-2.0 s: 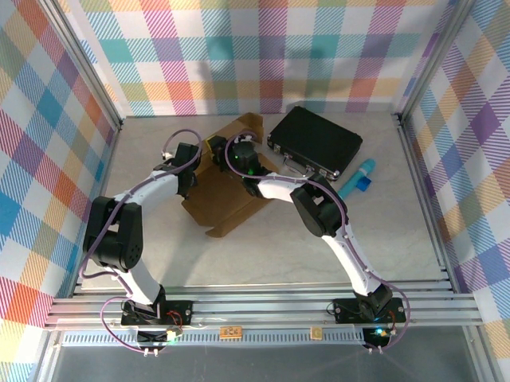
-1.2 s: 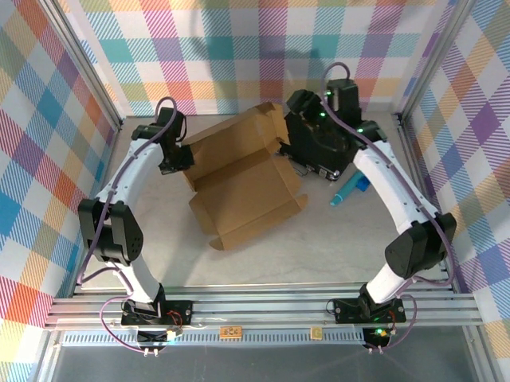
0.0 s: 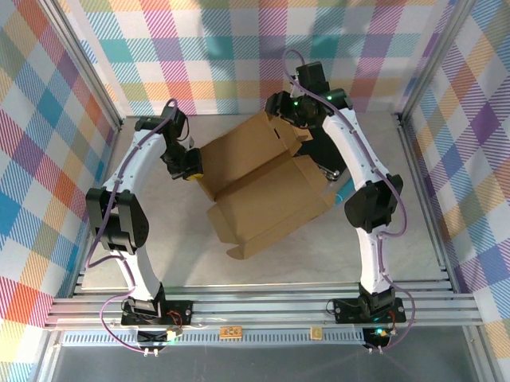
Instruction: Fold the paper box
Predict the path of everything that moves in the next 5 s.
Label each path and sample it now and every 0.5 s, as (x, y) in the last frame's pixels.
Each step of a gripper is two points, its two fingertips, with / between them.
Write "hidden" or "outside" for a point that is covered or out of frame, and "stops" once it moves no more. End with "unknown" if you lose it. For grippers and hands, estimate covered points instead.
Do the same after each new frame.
brown cardboard box: (261, 177) (259, 177) (258, 177) (258, 177) (258, 176) (263, 171) (276, 158) (276, 159) (276, 161) stops
robot's left gripper: (198, 177)/(199, 176) (197, 177)/(198, 177) (197, 177)/(198, 177) (197, 177)/(198, 176) (197, 176)/(198, 176) (201, 171)/(202, 170) (216, 161)/(217, 161) stops
robot's right gripper: (267, 110)/(280, 116) (261, 111)/(273, 117) (265, 107)/(279, 115) (292, 142)/(303, 147) (286, 138)/(287, 138) (267, 138)/(276, 136) (347, 58)/(355, 66) (310, 79)/(312, 87) (296, 91)/(300, 97) (284, 103)/(292, 104) (277, 110)/(291, 106)

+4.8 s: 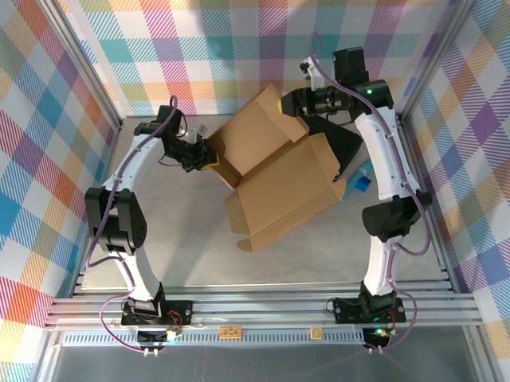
brown cardboard box: (276, 164) (277, 163) (276, 164) (276, 165) (274, 167) (271, 169) (267, 172) (264, 175) (260, 178) (257, 181) (254, 182)
robot's left gripper: (217, 164)/(218, 164) (216, 165)/(217, 164) (216, 165)/(217, 164) (216, 166)/(217, 166) (214, 166)/(215, 166) (213, 164)/(214, 163) (209, 165)/(210, 164) (204, 169)/(213, 163) (199, 176)/(212, 167) (210, 180)/(221, 171) (223, 171)/(223, 171)
robot's right gripper: (279, 107)/(291, 105) (278, 112)/(294, 107) (281, 112)/(294, 107) (287, 110)/(292, 107) (290, 109)/(291, 108) (289, 106)/(290, 105) (283, 111)/(285, 110) (284, 117)/(286, 116) (286, 122)/(288, 121) (286, 125)/(288, 124) (287, 129)/(288, 128)

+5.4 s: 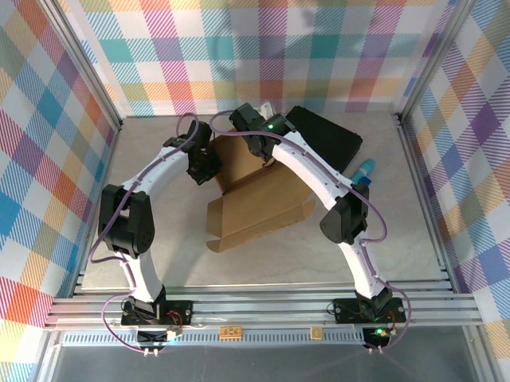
brown cardboard box: (254, 182) (247, 182) (239, 185) (228, 196) (232, 192) (235, 186) (245, 172) (255, 157) (255, 163) (251, 173) (249, 176)
robot's left gripper: (214, 174)/(214, 174) (199, 166)/(199, 166) (188, 165)/(188, 165) (177, 181)/(177, 181) (182, 183)/(182, 183) (182, 191)/(192, 187) (184, 166)/(194, 149) (194, 110)/(201, 104) (211, 113)/(226, 125) (223, 124)/(235, 142) (236, 135)/(238, 138)
robot's right gripper: (287, 131)/(289, 131) (273, 143)/(292, 135) (259, 145)/(281, 133) (285, 205)/(306, 218) (263, 228)/(277, 247) (260, 212)/(260, 213) (289, 179)/(290, 179) (293, 143)/(294, 142) (286, 143)/(286, 142) (284, 142)/(284, 141) (281, 142)/(281, 141)

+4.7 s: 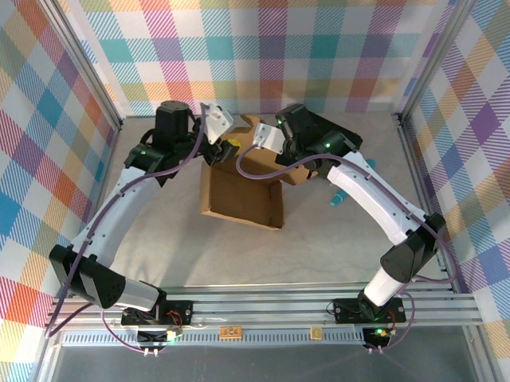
brown cardboard box: (249, 177) (249, 175) (250, 179) (254, 168) (252, 167) (251, 169) (249, 164) (247, 164) (245, 167) (244, 171) (243, 175)
robot's left gripper: (230, 129)/(239, 143) (236, 131)/(238, 133) (225, 139)/(226, 139) (211, 147)/(211, 147) (204, 149)/(204, 149) (206, 157)/(206, 157) (203, 152)/(203, 152) (203, 150)/(203, 151) (200, 148)/(201, 148) (202, 146)/(202, 146) (202, 150)/(203, 150)
robot's right gripper: (282, 143)/(282, 142) (279, 142)/(279, 141) (262, 149)/(270, 142) (332, 120)/(351, 128) (317, 112)/(326, 126) (291, 119)/(297, 134) (311, 110)/(315, 125) (281, 119)/(284, 128) (280, 129)/(283, 142) (281, 137)/(284, 153) (280, 144)/(283, 159)

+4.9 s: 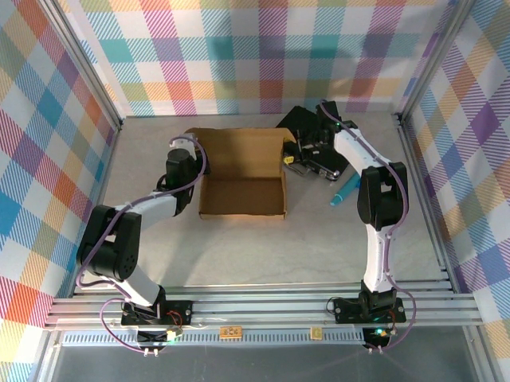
brown cardboard box: (243, 174) (243, 177) (243, 182) (243, 188) (241, 194) (241, 202) (237, 202) (237, 202) (238, 203) (238, 207) (240, 207)
robot's left gripper: (202, 150)/(203, 150) (202, 152)/(204, 151) (201, 158)/(206, 156) (202, 167)/(208, 164) (203, 184)/(209, 181) (196, 200)/(206, 192) (194, 219)/(204, 207) (161, 191)/(173, 173) (181, 205)/(193, 197) (185, 221)/(197, 214) (185, 205)/(198, 197)
robot's right gripper: (280, 144)/(283, 159) (279, 148)/(282, 162) (279, 151)/(283, 164) (279, 157)/(284, 169) (277, 167)/(283, 178) (274, 171)/(281, 180) (272, 176)/(280, 185) (273, 180)/(281, 187) (276, 183)/(284, 189) (278, 195)/(289, 202) (275, 195)/(288, 203)

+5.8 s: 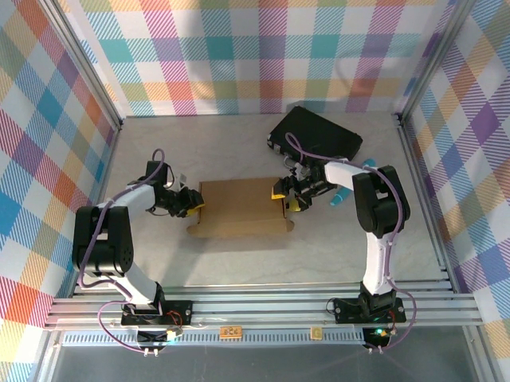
brown cardboard box: (241, 207) (240, 205) (238, 203) (236, 201) (235, 193) (239, 187) (241, 187) (242, 188) (243, 187) (242, 193) (241, 197)
robot's left gripper: (198, 209)/(203, 204) (199, 207)/(200, 206) (196, 208)/(197, 207) (194, 207)/(195, 207) (180, 198)/(189, 186) (182, 207)/(186, 189) (189, 202)/(188, 182) (207, 199)/(204, 179) (215, 195)/(211, 179) (214, 196)/(211, 182) (204, 216)/(204, 202)
robot's right gripper: (273, 198)/(285, 207) (275, 197)/(287, 206) (274, 196)/(285, 206) (264, 191)/(272, 201) (264, 187)/(269, 197) (271, 172)/(276, 184) (272, 180)/(277, 192) (274, 178)/(279, 189) (275, 178)/(280, 190) (276, 174)/(283, 190) (301, 148)/(310, 158)

